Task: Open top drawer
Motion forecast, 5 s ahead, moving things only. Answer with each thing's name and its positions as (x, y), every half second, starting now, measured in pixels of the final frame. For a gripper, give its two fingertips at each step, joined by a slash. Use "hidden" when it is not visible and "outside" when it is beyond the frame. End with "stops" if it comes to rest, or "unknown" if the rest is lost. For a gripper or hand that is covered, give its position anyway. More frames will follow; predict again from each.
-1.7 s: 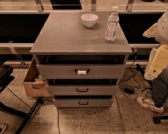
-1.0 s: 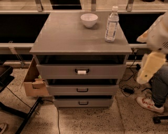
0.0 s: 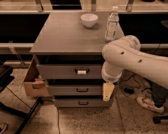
grey drawer with white-taped handle: (82, 68) (82, 68) (82, 68) (82, 68) (82, 68) (82, 68) (82, 69) (81, 71) (81, 72) (81, 73) (81, 76)
robot gripper with yellow fingers: (106, 100)/(105, 69) (106, 96)/(105, 67) (106, 91)/(105, 64) (106, 86)/(105, 60) (103, 84)/(103, 61) (103, 82)/(103, 66) (104, 79)/(104, 72) (105, 80)/(105, 73) (106, 88)/(106, 72) (106, 94)/(106, 74) (107, 92)/(107, 84)

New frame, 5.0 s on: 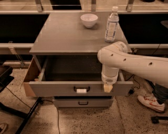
grey drawer with white-taped handle: (81, 76) (81, 80) (81, 80) (81, 80) (81, 80) (81, 81) (81, 82) (81, 87) (81, 93) stops
robot gripper with yellow fingers: (107, 92)/(107, 84) (108, 96)/(108, 90) (108, 97)/(108, 92) (108, 99)/(107, 89) (107, 106)/(107, 80) (110, 113)/(109, 86) (112, 119)/(111, 92) (115, 117)/(113, 105) (119, 127)/(117, 120) (119, 127)/(118, 122) (119, 129)/(118, 122)

